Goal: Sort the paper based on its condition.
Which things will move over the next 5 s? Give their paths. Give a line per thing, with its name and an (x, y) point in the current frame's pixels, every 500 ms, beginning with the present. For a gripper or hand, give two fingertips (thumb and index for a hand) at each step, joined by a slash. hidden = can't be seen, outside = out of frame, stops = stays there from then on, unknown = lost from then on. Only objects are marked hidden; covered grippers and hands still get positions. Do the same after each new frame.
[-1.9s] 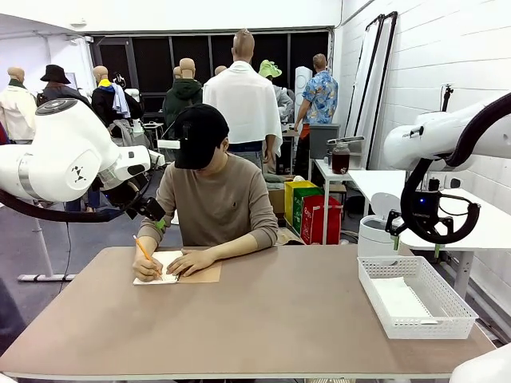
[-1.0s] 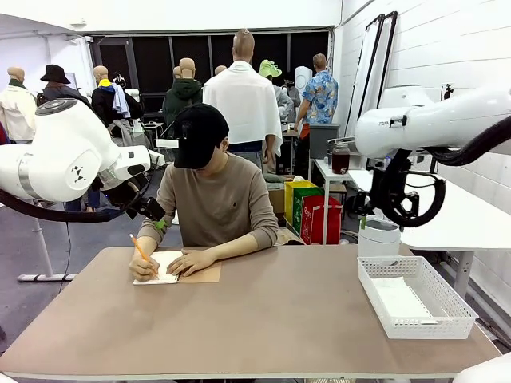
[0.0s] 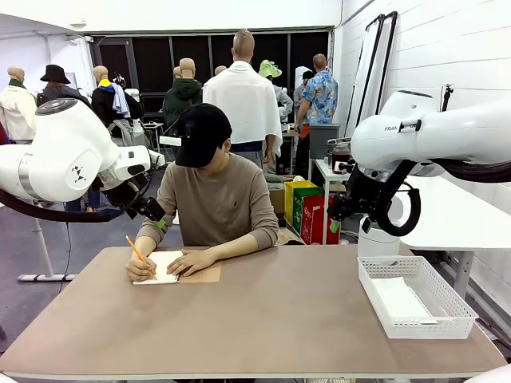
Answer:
orange pencil: (141, 257) (141, 257) (141, 256) (139, 256) (139, 256) (139, 255) (137, 255) (133, 256) (131, 256) (130, 255) (146, 254)
hand on the left: (150, 269)/(152, 275) (149, 268)/(150, 275) (148, 268)/(149, 275) (147, 269)/(146, 275) (147, 268)/(146, 275) (147, 268)/(145, 274) (144, 268)/(142, 275) (141, 268)/(139, 275) (138, 268)/(137, 275) (137, 268)/(135, 275) (150, 261)/(147, 268)
robot's right gripper: (364, 232)/(334, 231) (350, 217)/(322, 219) (332, 202)/(307, 209) stops

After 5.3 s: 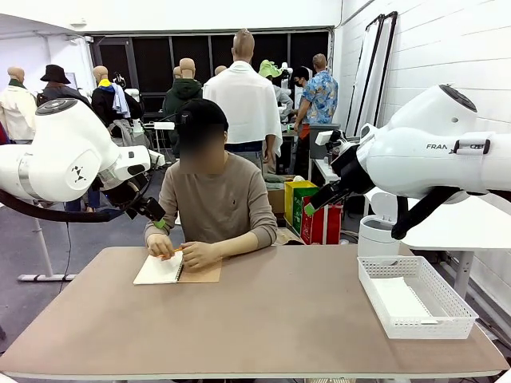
orange pencil: (170, 253) (199, 257) (228, 262) (246, 264) stops
white notebook page: (161, 267) (161, 267) (161, 267) (161, 267) (161, 267) (161, 267) (161, 266) (165, 261) (180, 246) (179, 242) (185, 243)
hand on the left: (172, 251)/(168, 259) (172, 256)/(169, 264) (172, 260)/(170, 270) (172, 263)/(171, 274) (173, 264)/(170, 276) (174, 265)/(169, 278) (179, 266)/(168, 278) (189, 262)/(176, 271) (208, 242)/(199, 251) (200, 236)/(185, 244) (189, 246)/(179, 254)
hand on the right: (180, 245)/(182, 251) (204, 252)/(208, 257) (228, 259)/(234, 262) (237, 262)/(242, 264) (221, 257)/(225, 263) (206, 253)/(207, 261) (196, 255)/(192, 268) (193, 258)/(185, 276) stops

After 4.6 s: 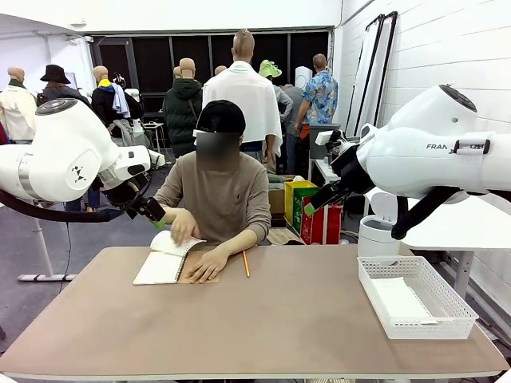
white notebook page: (177, 243) (187, 243) (191, 240) (195, 238) (203, 228) (206, 226) (209, 223) (206, 221) (203, 218) stops
hand on the left: (197, 236)/(180, 244) (187, 248)/(178, 256) (188, 237)/(183, 243) (187, 238)/(183, 246) (195, 224)/(192, 230) (201, 226)/(204, 234) (208, 227)/(216, 239) (205, 224)/(211, 235) (202, 220)/(206, 231) (201, 214)/(203, 226) (202, 205)/(204, 220)
hand on the right: (196, 259)/(185, 276) (196, 259)/(185, 276) (196, 259)/(185, 276) (196, 259)/(186, 276) (199, 256)/(191, 271) (210, 238)/(206, 249) (221, 221)/(220, 226) (214, 214)/(211, 219) (207, 207)/(201, 213) (202, 202)/(194, 208) (203, 202)/(197, 211)

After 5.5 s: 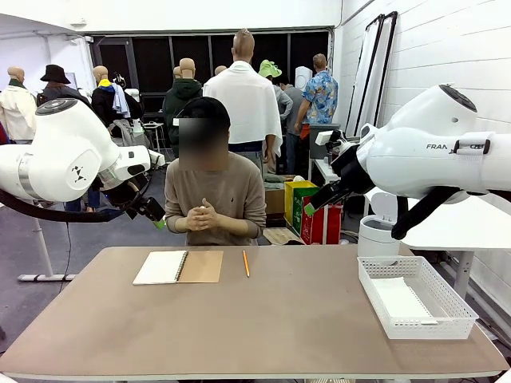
orange pencil: (246, 263) (246, 263) (246, 263) (246, 263) (246, 263) (245, 263) (246, 261) (206, 230) (176, 231) (158, 247) (154, 253)
white notebook page: (202, 217) (200, 214) (204, 215) (231, 257) (253, 291) (255, 293) stops
hand on the left: (201, 208)/(204, 216) (197, 200)/(202, 194) (199, 200)/(207, 193) (196, 213)/(198, 215) (195, 223)/(193, 233) (204, 224)/(202, 235) (202, 227)/(199, 237) (191, 220)/(193, 233) (178, 229)/(178, 237) (164, 252)/(163, 258) (166, 261)/(168, 267)
hand on the right: (204, 199)/(195, 210) (199, 208)/(191, 214) (201, 211)/(197, 215) (229, 232)/(234, 237) (250, 250)/(261, 254) (245, 254)/(254, 255) (244, 254)/(251, 255) (211, 224)/(210, 233) (193, 228)/(192, 238) (185, 245)/(180, 254) (184, 248)/(177, 258)
robot's right gripper: (331, 203)/(308, 211) (331, 203)/(308, 211) (331, 203)/(308, 211) (331, 203)/(308, 211) (331, 203)/(308, 211) (331, 203)/(308, 211) (331, 203)/(308, 212) (309, 217)/(288, 230) (293, 237)/(274, 252) (291, 240)/(272, 254) (286, 248)/(268, 263)

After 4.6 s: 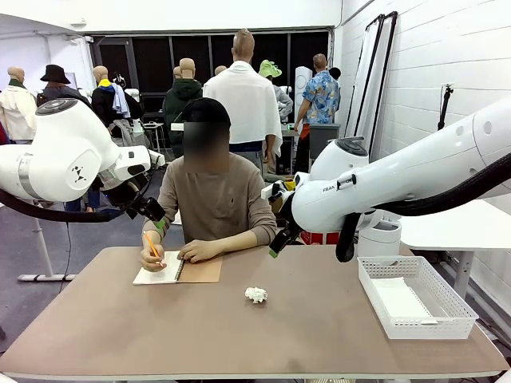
white notebook page: (255, 294) (255, 294) (255, 294) (255, 294) (255, 294) (255, 294) (255, 294) (255, 294) (274, 271) (306, 239) (338, 232)
hand on the left: (161, 256)/(161, 262) (165, 262)/(168, 269) (164, 266)/(167, 273) (165, 266)/(167, 274) (164, 266)/(167, 274) (163, 266)/(166, 274) (162, 266)/(164, 274) (160, 267)/(163, 274) (158, 267)/(161, 274) stops
hand on the right: (184, 248)/(177, 258) (183, 249)/(176, 260) (181, 250)/(174, 268) stops
robot's right gripper: (291, 240)/(272, 255) (282, 253)/(264, 268) (269, 271)/(253, 286) (266, 281)/(253, 296) (265, 284)/(253, 299) (263, 286)/(252, 301) (263, 291)/(253, 304) (259, 296)/(255, 301) (267, 281)/(265, 283) (317, 240)/(315, 241) (336, 233)/(333, 234)

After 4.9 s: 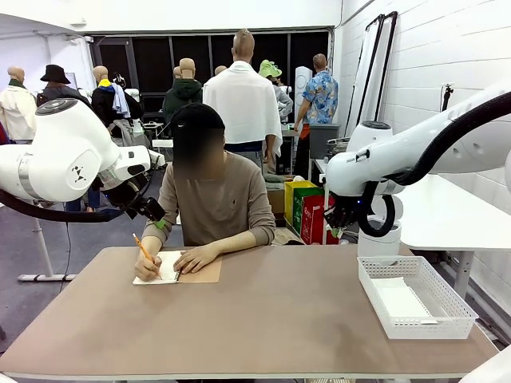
orange pencil: (148, 256) (143, 257) (142, 257) (136, 256) (134, 256) (135, 255) (133, 255) (131, 255) (128, 255) (151, 261) (211, 261)
white notebook page: (338, 232) (337, 232) (352, 220) (377, 215) (382, 215) (382, 216) (382, 218) (382, 220) (382, 223) hidden hidden
hand on the left: (157, 267)/(158, 274) (152, 268)/(154, 274) (152, 268)/(153, 274) (146, 268)/(147, 274) (144, 268)/(144, 274) (143, 267)/(142, 274) (140, 268)/(139, 275) (138, 268)/(136, 275) (135, 269)/(133, 275) (145, 262)/(137, 267) (163, 268)/(157, 275)
hand on the right: (180, 252)/(173, 269) (180, 252)/(173, 269) (180, 252)/(173, 269) (180, 252)/(173, 269) (180, 252)/(173, 269) (180, 252)/(173, 269) (180, 252)/(173, 269) (180, 252)/(173, 269) (180, 252)/(173, 269) (187, 248)/(183, 262) (219, 257)/(222, 261)
robot's right gripper: (337, 234)/(334, 235) (336, 235)/(334, 235) (353, 223)/(350, 223) (379, 215)/(376, 215) (383, 218)/(380, 218) (383, 217)/(381, 217) (384, 217)/(381, 217) (381, 219)/(379, 218) (383, 222)/(380, 222) (388, 223)/(372, 221) (395, 217)/(368, 213)

